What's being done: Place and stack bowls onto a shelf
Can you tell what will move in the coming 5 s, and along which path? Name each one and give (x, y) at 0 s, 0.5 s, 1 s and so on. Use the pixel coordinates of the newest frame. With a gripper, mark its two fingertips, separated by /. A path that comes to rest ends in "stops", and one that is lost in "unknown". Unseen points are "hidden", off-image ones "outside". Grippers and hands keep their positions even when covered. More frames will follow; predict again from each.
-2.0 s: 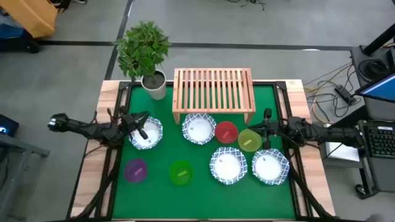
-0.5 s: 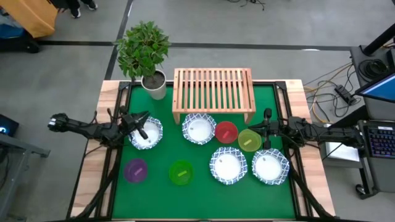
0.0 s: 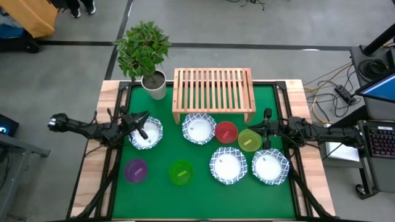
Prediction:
robot's left gripper: (149, 112)/(150, 113) (149, 112)/(150, 113) (147, 108)/(147, 109) (147, 106)/(147, 107) (153, 108)/(154, 109) (157, 107)/(158, 108) (164, 114)/(164, 116) stops
robot's right gripper: (246, 129)/(246, 129) (246, 129)/(246, 129) (250, 119)/(250, 119) (243, 117)/(243, 117) (238, 116)/(238, 116) (229, 121)/(229, 121) (212, 125)/(212, 125) (199, 133)/(199, 133) (203, 136)/(203, 131) (199, 148)/(199, 143) (201, 144)/(201, 142)

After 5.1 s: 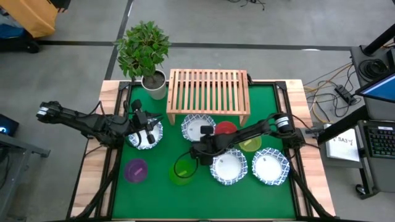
blue patterned paper bowl: (198, 129) (196, 133) (193, 113) (194, 88) stops
robot's right gripper: (201, 143)/(201, 142) (199, 144)/(199, 144) (199, 131)/(199, 131) (198, 98)/(198, 98) (195, 100)/(196, 99) (196, 100)/(197, 94) (195, 113)/(197, 107) (207, 136)/(210, 131) (215, 143)/(219, 139) stops

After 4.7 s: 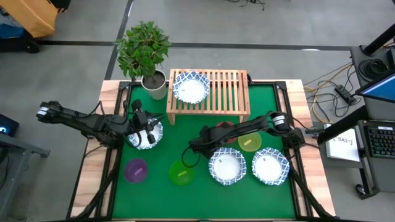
red plastic bowl: (226, 132) (226, 132) (223, 130) (208, 140) (196, 139) (219, 103) (232, 84) (230, 86) stops
robot's right gripper: (215, 141)/(219, 137) (216, 140)/(218, 137) (216, 139)/(216, 139) (205, 152)/(205, 152) (198, 151)/(198, 151) (216, 116)/(216, 116) (226, 93)/(226, 93) (222, 95)/(222, 94) (221, 96)/(222, 93) (219, 99)/(221, 95) (202, 136)/(202, 130)

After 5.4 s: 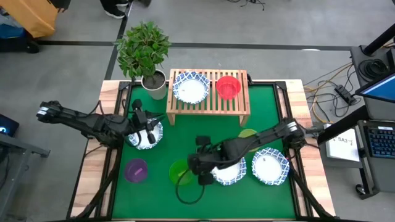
robot's right gripper: (194, 164)/(194, 159) (190, 182)/(188, 177) (189, 182)/(187, 178) (188, 181)/(187, 179) (187, 181)/(187, 181) (190, 175)/(190, 175) (207, 135)/(207, 135) (192, 170)/(192, 170) (189, 181)/(186, 175) (189, 184)/(187, 179) (188, 181)/(188, 181)

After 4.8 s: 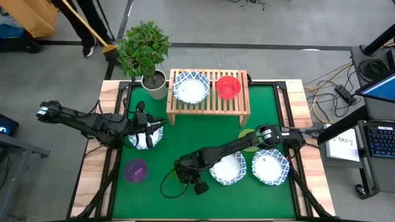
green plastic bowl: (184, 171) (186, 166) (205, 122) (223, 85) (230, 79) (229, 82) stops
robot's left gripper: (167, 120)/(167, 121) (167, 120)/(167, 122) (167, 120)/(167, 122) (167, 120)/(167, 122) (166, 120)/(167, 122) (166, 120)/(167, 122) (166, 120)/(167, 122) (167, 120)/(167, 122) (166, 120)/(167, 122) (166, 120)/(167, 122) (175, 135)/(175, 137)
robot's right gripper: (188, 182)/(188, 181) (190, 178)/(190, 178) (203, 139)/(203, 139) (220, 97)/(220, 97) (224, 92)/(224, 92) (225, 92)/(225, 92) (223, 92)/(224, 89) (225, 91)/(226, 88) (222, 104)/(222, 104) (219, 128)/(219, 128) (217, 136)/(217, 136)

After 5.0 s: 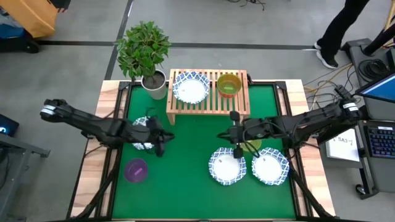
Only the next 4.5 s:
blue patterned paper bowl: (146, 133) (146, 133) (146, 133) (146, 133) (146, 131) (159, 138) (172, 114) (182, 90) (186, 80) (186, 80)
robot's left gripper: (175, 135)/(175, 137) (164, 145)/(164, 146) (157, 140)/(158, 145) (154, 140)/(157, 146) (155, 145)/(155, 145) (160, 148)/(160, 148) (172, 131)/(172, 131) (180, 101)/(180, 101) (184, 95)/(184, 95) (185, 92)/(185, 93)
robot's right gripper: (217, 136)/(217, 136) (225, 133)/(225, 133) (228, 133)/(228, 133) stops

